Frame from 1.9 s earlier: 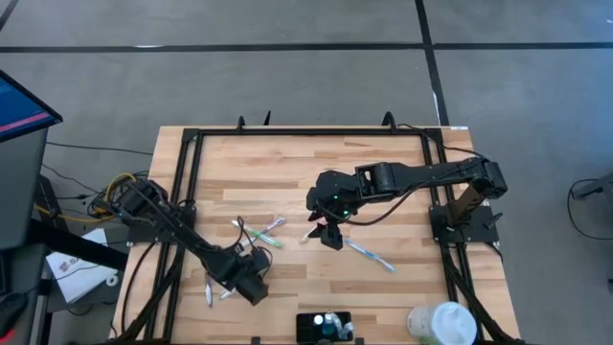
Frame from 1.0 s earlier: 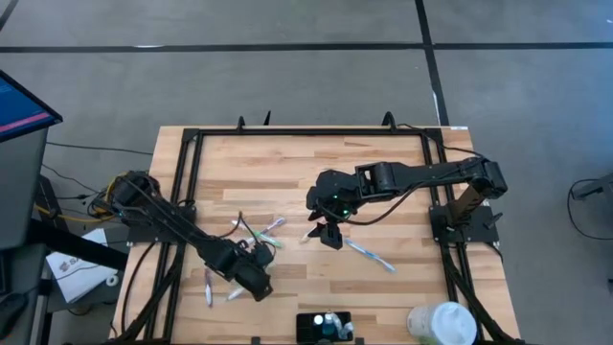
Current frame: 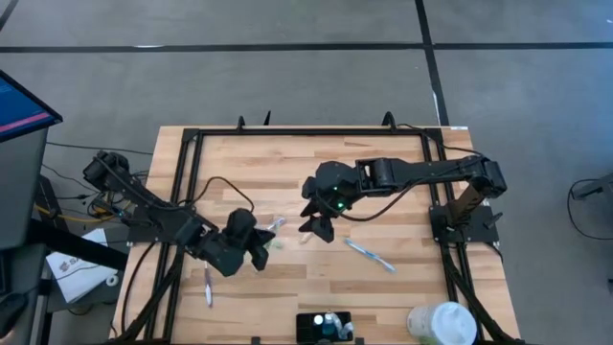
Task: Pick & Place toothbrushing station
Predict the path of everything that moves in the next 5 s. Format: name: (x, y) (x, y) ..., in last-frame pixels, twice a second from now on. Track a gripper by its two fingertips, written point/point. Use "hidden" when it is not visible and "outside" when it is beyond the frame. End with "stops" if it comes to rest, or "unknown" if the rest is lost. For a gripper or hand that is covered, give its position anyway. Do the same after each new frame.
teal and white toothbrush: (262, 244) (264, 228) (267, 217) (268, 216) (268, 218) (269, 217) (272, 214) (274, 216) (274, 217) (275, 219) (282, 218)
robot's left gripper: (274, 234)/(275, 234) (269, 209)/(269, 209) (269, 202)/(269, 203) (270, 198)/(270, 198) (276, 204)/(276, 204) (274, 201)/(274, 201) (278, 201)/(278, 201) (280, 200)/(280, 200) (280, 200)/(280, 200) (280, 201)/(280, 204) (270, 203)/(267, 220)
robot's right gripper: (300, 231)/(302, 217) (285, 229)/(286, 218) (279, 229)/(275, 218) (278, 226)/(272, 215) (276, 223)/(271, 212) (274, 219)/(269, 207) (273, 218)/(268, 206) (273, 220)/(270, 211) (272, 217)/(271, 214) (273, 217)/(272, 216) (280, 218)/(280, 217)

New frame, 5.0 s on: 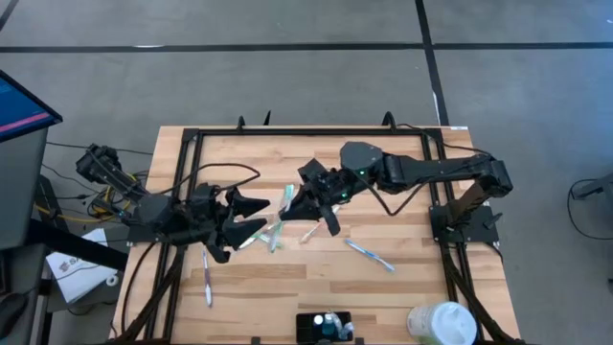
teal and white toothbrush: (282, 218) (314, 254) (346, 273) (350, 292) (353, 310) (349, 315) (346, 317) (344, 317) (342, 317) (345, 325) (346, 323)
robot's left gripper: (270, 203)/(267, 220) (273, 213)/(271, 225) (296, 253)/(296, 258) (307, 280)/(307, 280) (303, 290)/(303, 290) stops
robot's right gripper: (280, 218)/(280, 217) (310, 254)/(310, 252) (343, 279)/(342, 277) (364, 288)/(363, 286) (356, 309)/(354, 308) (352, 319)/(351, 317) (348, 318)/(347, 317) (345, 318)/(344, 316) (344, 316)/(342, 315) (347, 322)/(346, 321) (348, 319)/(347, 318)

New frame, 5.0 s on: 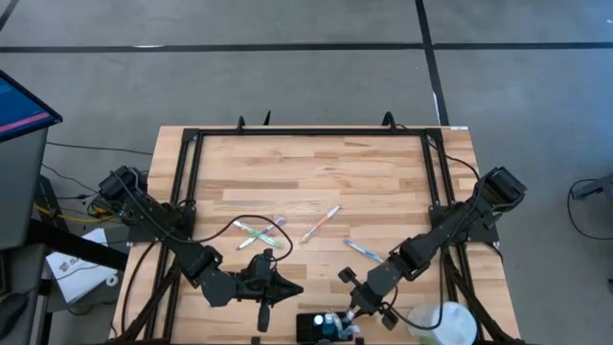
robot's left gripper: (303, 290)/(303, 290) (303, 289)/(303, 289) (303, 289)/(303, 289) (303, 289)/(303, 289) (303, 289)/(303, 289) (300, 298)/(300, 298) (296, 299)/(296, 299) (303, 285)/(303, 285) (285, 282)/(285, 282) (251, 280)/(251, 280) (217, 267)/(217, 267)
robot's right gripper: (348, 319)/(347, 318) (349, 320)/(347, 317) (351, 322)/(345, 315) (354, 326)/(342, 310) (361, 326)/(349, 310) (367, 317)/(357, 300) (372, 306)/(362, 289) (372, 294)/(363, 277) (363, 275)/(357, 258) (343, 256)/(341, 239) (326, 237)/(325, 221)

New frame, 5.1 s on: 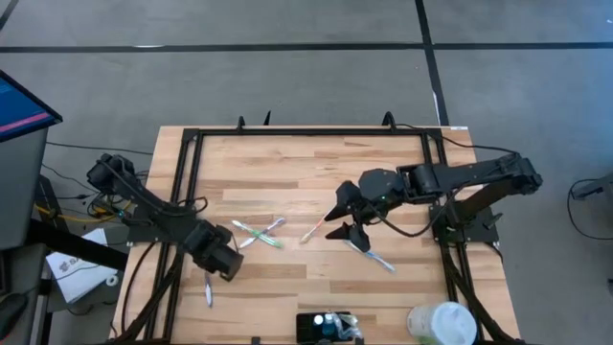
purple and white toothbrush: (208, 279) (208, 279) (208, 279) (211, 279) (218, 280) (222, 279) (224, 279) (227, 278) (236, 275) (250, 270) (261, 267)
green and white toothbrush: (258, 235) (258, 235) (258, 235) (258, 235) (258, 235) (261, 235) (266, 236) (272, 236) stops
robot's left gripper: (211, 267)/(211, 267) (202, 266)/(202, 266) (199, 264)/(207, 270) (200, 267)/(213, 276) (209, 267)/(218, 273) (216, 275)/(224, 281) (217, 282)/(225, 289) (219, 282)/(220, 283) (232, 283)/(233, 283) (243, 280)/(243, 280) (258, 276)/(258, 276)

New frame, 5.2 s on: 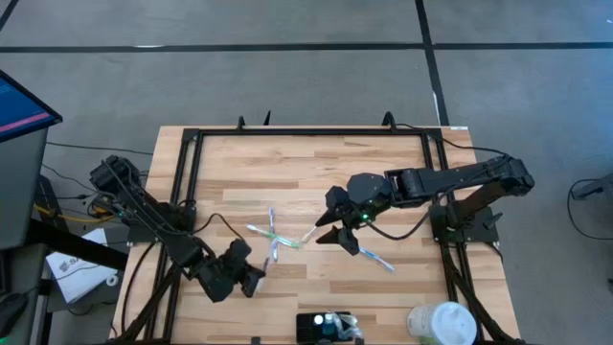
purple and white toothbrush: (265, 266) (267, 250) (269, 233) (272, 220) (273, 214) (274, 213) (276, 214) (291, 222) (292, 226) (285, 228) (283, 225)
robot's left gripper: (264, 273)/(264, 274) (275, 262)/(276, 262) (271, 240)/(272, 241) (278, 227)/(278, 227) (278, 221)/(278, 222) (281, 226)/(281, 227) (283, 224)/(283, 224) (295, 234)/(295, 234) (295, 237)/(295, 238) (291, 236)/(291, 237) (285, 237)/(285, 238)
robot's right gripper: (316, 242)/(316, 226) (316, 242)/(316, 226) (313, 241)/(313, 226) (307, 239)/(306, 225) (304, 242)/(300, 227) (299, 240)/(297, 224) (297, 251)/(296, 234) (293, 261)/(291, 245) (295, 266)/(292, 250) (303, 279)/(299, 263) (302, 262)/(301, 246)

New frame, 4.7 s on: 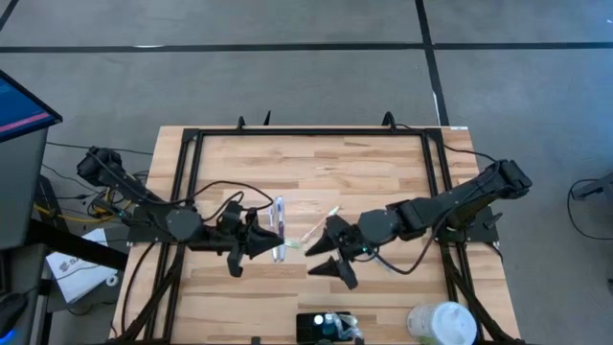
purple and white toothbrush: (282, 228) (284, 222) (286, 217) (288, 211) (288, 211) (288, 211) (288, 211) (288, 222) (291, 231) (293, 234) (296, 236)
robot's left gripper: (285, 238)/(284, 239) (285, 237)/(285, 237) (286, 234)/(286, 235) (291, 222)/(291, 222) (293, 221)/(293, 222) (293, 221)/(293, 222) (293, 221)/(293, 223) (291, 231)/(289, 238) (291, 225)/(289, 235) (290, 220)/(290, 230) (290, 218)/(290, 227)
robot's right gripper: (307, 272)/(305, 255) (295, 254)/(295, 239) (289, 250)/(289, 235) (286, 245)/(286, 231) (285, 239)/(285, 225) (285, 236)/(285, 230) (285, 234)/(285, 233) (289, 245)/(288, 244) (295, 252)/(295, 250) (298, 256)/(298, 254) (301, 256)/(301, 255)

